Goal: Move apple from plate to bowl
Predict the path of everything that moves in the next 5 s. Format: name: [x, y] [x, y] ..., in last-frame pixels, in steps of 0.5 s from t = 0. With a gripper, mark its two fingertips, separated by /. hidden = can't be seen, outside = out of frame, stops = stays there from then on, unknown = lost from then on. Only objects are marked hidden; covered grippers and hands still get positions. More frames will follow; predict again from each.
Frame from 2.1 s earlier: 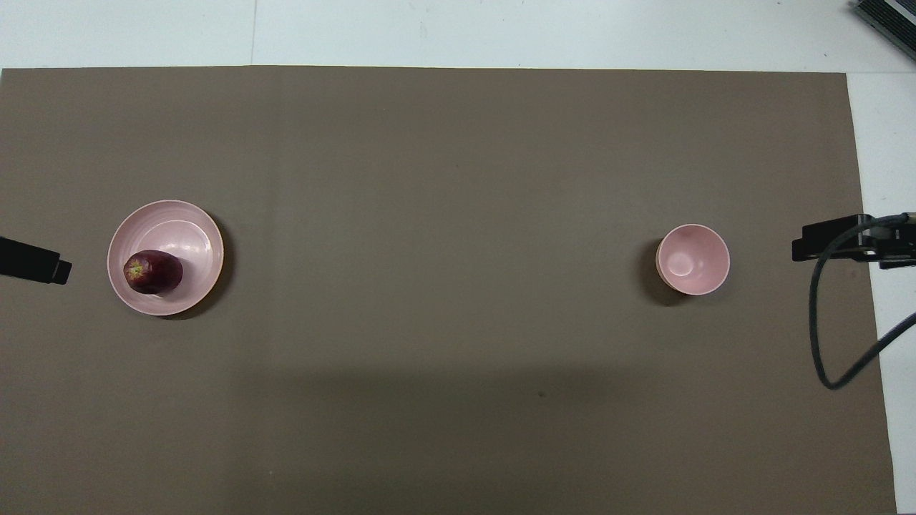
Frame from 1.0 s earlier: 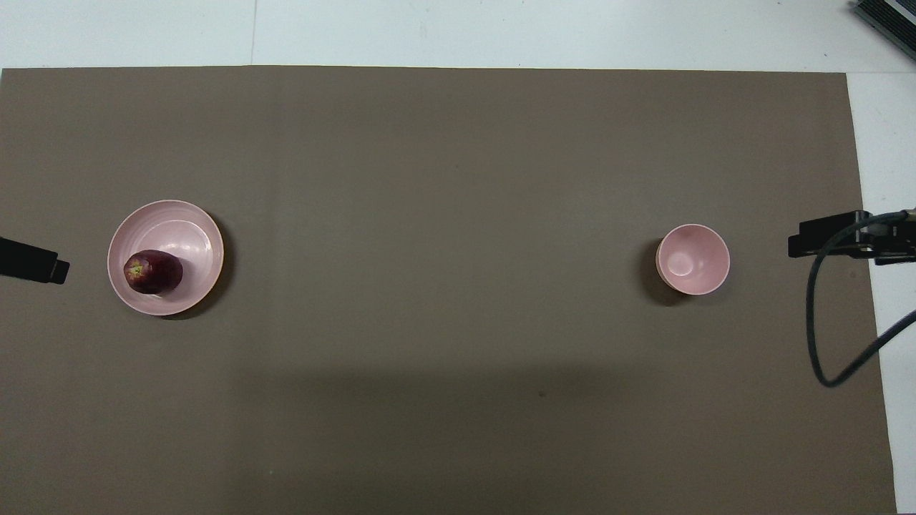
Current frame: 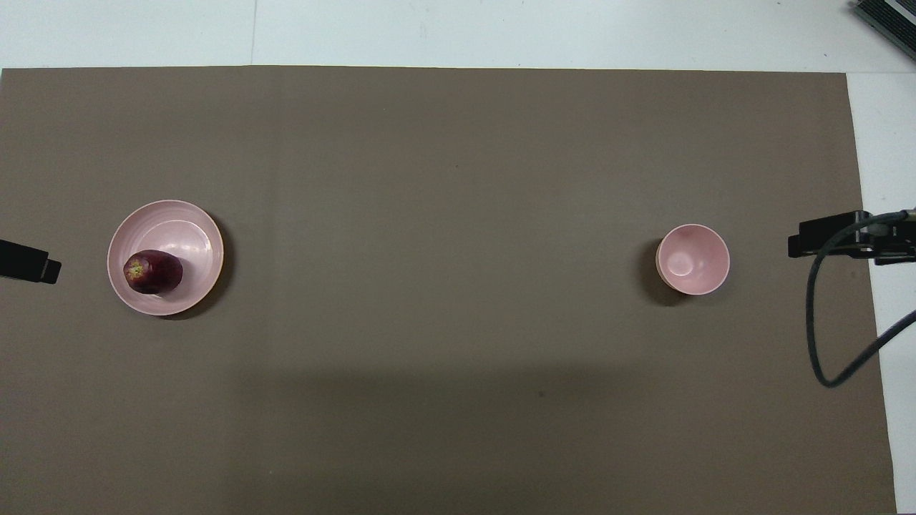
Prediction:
robot's left gripper: [48, 272]/outside [48, 272]/outside [48, 272]/outside [48, 272]/outside [48, 272]/outside [48, 272]/outside [48, 272]/outside [52, 272]/outside [91, 255]/[17, 250] [136, 249]/[76, 250] [163, 250]/[109, 252]
robot's right gripper: [876, 255]/[795, 247] [876, 255]/[795, 247] [876, 255]/[795, 247] [876, 255]/[795, 247] [876, 255]/[795, 247] [876, 255]/[795, 247] [876, 255]/[795, 247] [876, 255]/[795, 247] [872, 261]/[791, 254] [793, 229]/[720, 227] [649, 225]/[591, 217]

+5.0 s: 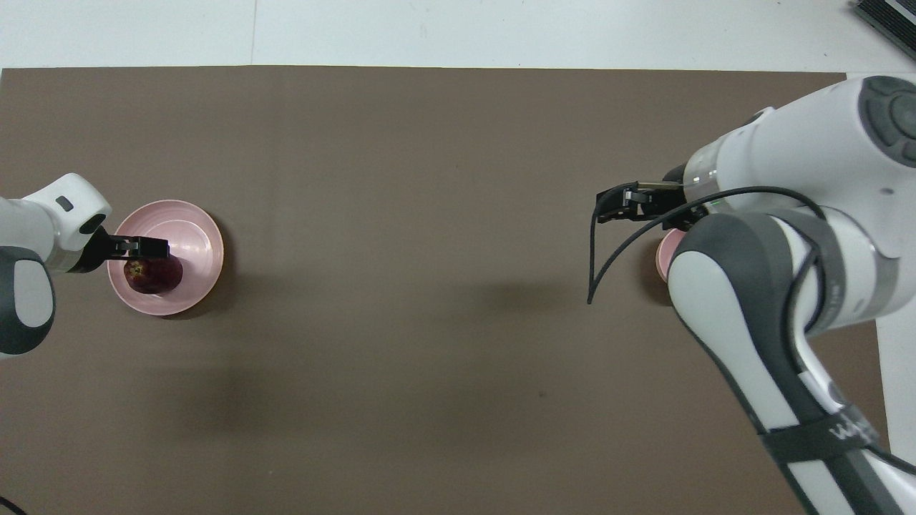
dark red apple: [153, 272] [154, 272] [153, 265] [198, 248] [298, 233] [379, 225] [427, 229] [444, 230] [452, 233] [457, 230] [482, 231]
robot's left gripper: [163, 250]/[108, 252] [174, 262]/[123, 263] [171, 263]/[133, 264] [198, 236]/[160, 236] [331, 213]/[296, 217] [393, 211]/[360, 218] [444, 217]/[408, 221] [461, 219]/[424, 223] [468, 221]/[431, 225] [474, 223]/[423, 228] [466, 216]/[416, 223]
robot's right gripper: [656, 223]/[597, 216] [599, 237]/[544, 222] [551, 246]/[503, 220] [490, 235]/[461, 184] [447, 239]/[438, 173] [460, 243]/[455, 179] [446, 250]/[439, 189] [449, 262]/[437, 201] [455, 260]/[443, 209] [465, 251]/[454, 206] [489, 250]/[475, 207]

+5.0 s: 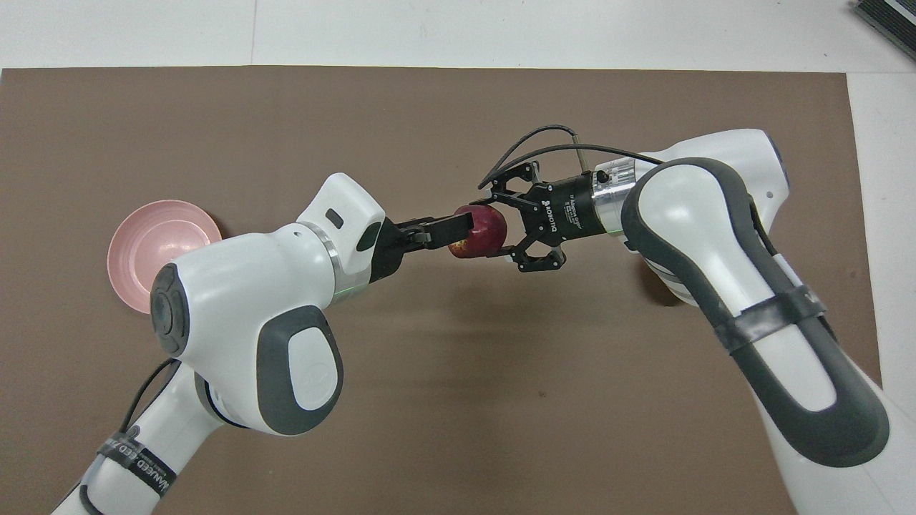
dark red apple: [478, 230] [545, 245] [675, 256] [701, 252] [696, 256] [684, 259] stops
robot's left gripper: [467, 217]/[417, 224] [455, 222]/[406, 229] [376, 230]/[325, 230] [312, 238]/[263, 244] [268, 230]/[211, 231] [194, 208]/[129, 210] [116, 226]/[31, 224] [80, 242]/outside [66, 245]/outside stops
robot's right gripper: [487, 251]/[473, 207] [562, 252]/[537, 221] [686, 249]/[651, 234] [718, 243]/[682, 233] [713, 246]/[677, 237] [724, 243]/[676, 231] [794, 211]/[731, 204] outside/[841, 240] outside/[850, 267] outside/[841, 276] outside/[839, 275]

